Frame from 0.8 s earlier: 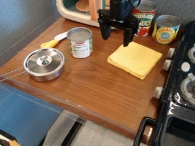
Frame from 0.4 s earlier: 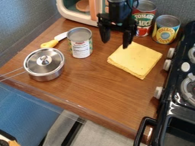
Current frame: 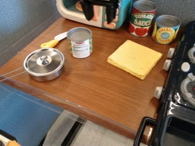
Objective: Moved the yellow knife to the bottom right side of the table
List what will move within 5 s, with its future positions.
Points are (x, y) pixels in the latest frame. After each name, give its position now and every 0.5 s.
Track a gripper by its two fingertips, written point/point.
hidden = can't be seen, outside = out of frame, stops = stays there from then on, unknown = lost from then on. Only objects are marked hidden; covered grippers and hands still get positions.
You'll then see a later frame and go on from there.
yellow-handled knife: (55, 40) (55, 40) (55, 40) (55, 40) (55, 40) (54, 40) (53, 34) (57, 23) (83, 37) (109, 63) (110, 80)
black robot gripper: (89, 20)/(109, 24) (59, 19)/(77, 23) (41, 23)/(58, 27) (43, 37)/(58, 42) (45, 41)/(59, 46) (47, 44)/(57, 48) (46, 38)/(54, 41) (50, 27)/(59, 29) (76, 42)/(89, 45) (102, 69)/(114, 72) (103, 86)/(115, 90)

